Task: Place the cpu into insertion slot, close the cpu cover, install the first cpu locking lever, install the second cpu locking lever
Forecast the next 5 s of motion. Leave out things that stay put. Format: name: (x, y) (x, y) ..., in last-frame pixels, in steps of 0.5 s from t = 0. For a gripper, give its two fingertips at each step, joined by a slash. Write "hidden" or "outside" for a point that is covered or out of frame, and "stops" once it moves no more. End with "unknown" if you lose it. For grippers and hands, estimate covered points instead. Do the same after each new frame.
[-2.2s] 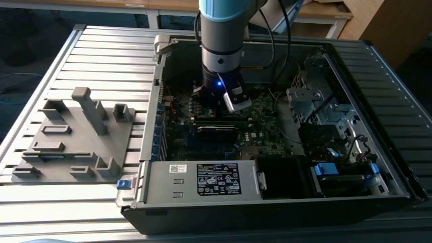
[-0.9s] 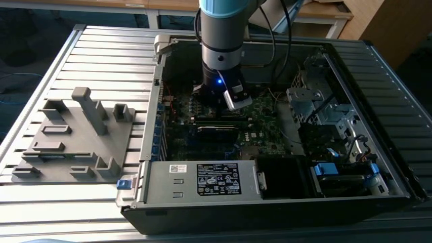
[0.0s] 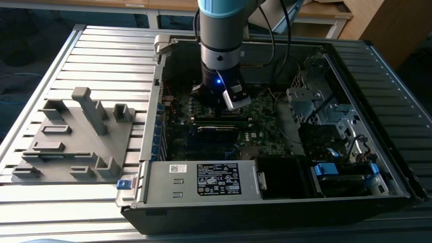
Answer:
gripper: (220, 117)/(220, 117) (218, 117)/(218, 117) (216, 117)/(216, 117) (214, 117)/(214, 117) (211, 117)/(211, 117) (211, 116)/(211, 116) stops

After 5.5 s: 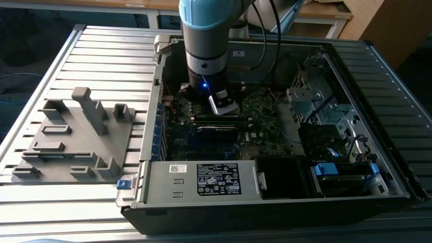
gripper: (210, 113)/(209, 113) (210, 109)/(210, 109) (210, 105)/(210, 105) (210, 101)/(210, 101) (210, 101)/(210, 101) (212, 101)/(212, 101) (216, 101)/(216, 101) (220, 101)/(220, 101) (221, 102)/(221, 102) stops

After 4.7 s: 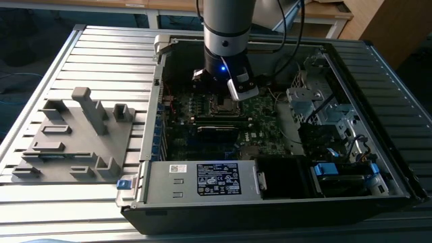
gripper: (222, 104)/(222, 104) (222, 106)/(222, 106) (220, 108)/(220, 108) (220, 108)/(220, 108) (220, 109)/(220, 109) (220, 109)/(220, 109) (220, 109)/(220, 109) (220, 110)/(220, 110) (219, 110)/(219, 110) (218, 112)/(217, 112) (217, 113)/(216, 113)

